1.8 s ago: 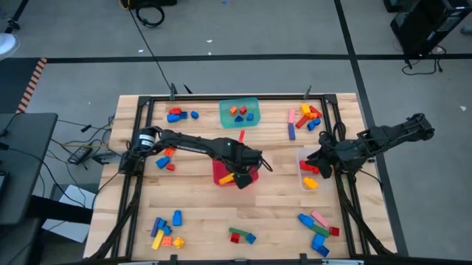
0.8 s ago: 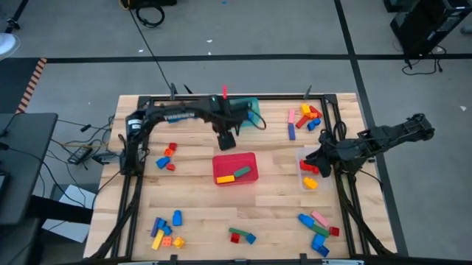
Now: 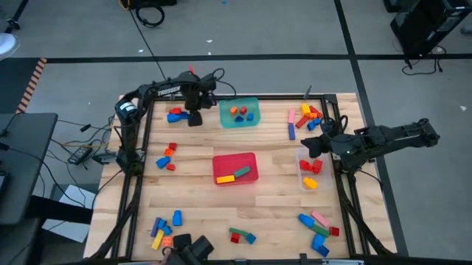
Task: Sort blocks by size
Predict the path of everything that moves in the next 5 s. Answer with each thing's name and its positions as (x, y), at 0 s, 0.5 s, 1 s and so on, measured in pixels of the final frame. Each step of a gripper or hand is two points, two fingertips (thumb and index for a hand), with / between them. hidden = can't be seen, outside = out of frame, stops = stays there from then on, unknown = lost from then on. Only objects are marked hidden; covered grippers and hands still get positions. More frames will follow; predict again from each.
human hand: outside (176, 249)/(163, 245) (177, 248)/(164, 245) outside outside outside (218, 258)/(206, 259) outside outside outside outside
robot's left gripper: (193, 112)/(194, 120) (196, 113)/(193, 121) (198, 114)/(196, 119) (196, 117)/(195, 121) (209, 112)/(209, 116) (233, 107)/(233, 112) (237, 104)/(238, 110) (237, 92)/(238, 99) (237, 99)/(239, 106) (253, 132)/(253, 139) (225, 136)/(227, 143)
robot's right gripper: (300, 142)/(305, 140) (297, 138)/(302, 137) (296, 139)/(300, 138) (295, 142)/(299, 140) (295, 142)/(299, 140) (295, 142)/(299, 140) (294, 142)/(298, 140) (294, 141)/(298, 139) (287, 129)/(293, 125) (275, 125)/(282, 117) (272, 116)/(282, 110)

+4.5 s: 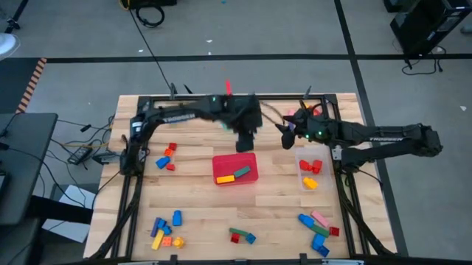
robot's left gripper: (253, 132)/(253, 139) (225, 136)/(227, 143) (191, 139)/(192, 146) (188, 138)/(189, 146) stops
robot's right gripper: (275, 125)/(282, 117) (272, 116)/(282, 110) (283, 125)/(295, 121) (287, 131)/(297, 130) (288, 134)/(297, 133) (292, 135)/(296, 134) (280, 126)/(284, 124) (243, 142)/(246, 138) (238, 167)/(240, 162) (232, 172)/(236, 166) (254, 167)/(258, 160)

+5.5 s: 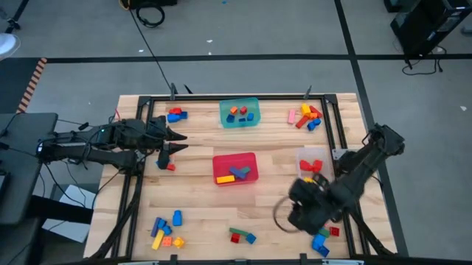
large blue block: hidden hidden hidden (307, 219) hidden hidden hidden hidden hidden (304, 175) hidden
robot's right gripper: (294, 205)/(300, 195) (305, 220)/(312, 208) (304, 224)/(310, 213) (306, 223)/(309, 218) (286, 215)/(288, 209) (309, 168)/(314, 164) (309, 179)/(314, 176) (305, 179)/(316, 176) (297, 173)/(305, 170) (285, 164)/(292, 160) (278, 170)/(284, 165)

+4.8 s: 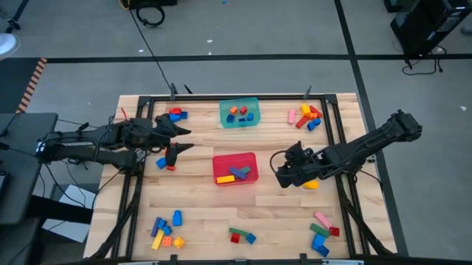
long green block: (238, 232) (238, 232) (238, 232) (238, 232) (238, 232) hidden hidden (238, 232) (240, 223) (241, 210) (241, 187)
dark red cube: (235, 238) (235, 238) (235, 238) (235, 238) (235, 238) hidden hidden (229, 252) stops
robot's left gripper: (192, 132)/(194, 145) (192, 132)/(194, 145) (193, 132)/(195, 146) (216, 161)/(216, 177) (242, 203)/(239, 219) (244, 223)/(239, 236) (244, 225)/(239, 238) (238, 226)/(235, 236) (240, 231)/(239, 234) (241, 199)/(241, 202) (241, 165)/(241, 168)
robot's right gripper: (279, 169)/(285, 163) (276, 170)/(283, 165) (276, 170)/(283, 165) (278, 174)/(284, 168) (282, 186)/(286, 179) (283, 188)/(287, 181) stops

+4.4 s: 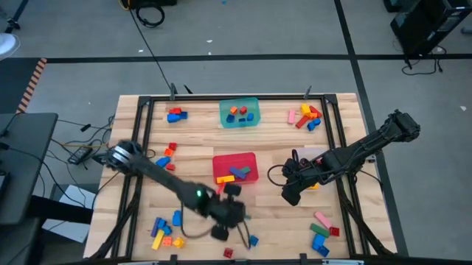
long green block: (241, 215) (241, 191) (240, 168) (239, 163) stops
robot's left gripper: (240, 210)/(240, 213) (244, 166)/(243, 169) (237, 161)/(237, 165) (241, 157)/(241, 163) (239, 152)/(240, 158) (189, 128)/(194, 133) (162, 133)/(167, 136) (162, 133)/(171, 135) (166, 137)/(179, 140) (170, 144)/(181, 147) (173, 146)/(179, 147)
robot's right gripper: (283, 190)/(287, 183) (281, 190)/(285, 183) (281, 190)/(286, 184) (279, 186)/(284, 180) (276, 187)/(281, 181) (275, 186)/(280, 180) (274, 184)/(278, 178) (271, 179)/(276, 174) (269, 175)/(274, 170) stops

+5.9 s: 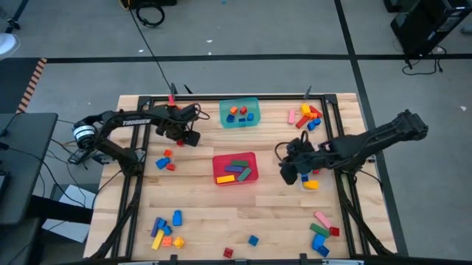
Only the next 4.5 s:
small red block: (180, 142) (205, 124) (233, 111) (232, 120) (232, 120) hidden hidden (232, 120) stops
robot's left gripper: (180, 139)/(187, 141) (206, 110)/(212, 111) (232, 103)/(238, 105) (234, 112)/(242, 115) (234, 98)/(242, 102) (235, 104)/(240, 112) (214, 122)/(219, 130) (196, 133)/(199, 142) (189, 136)/(190, 146) (189, 139)/(191, 149)
robot's right gripper: (280, 164)/(284, 159) (289, 149)/(293, 144) (285, 151)/(287, 146) (285, 152)/(287, 147) (279, 145)/(281, 140) (273, 128)/(278, 121) (277, 102)/(288, 99) (284, 110)/(295, 109) (284, 121)/(293, 120) (284, 122)/(289, 121)

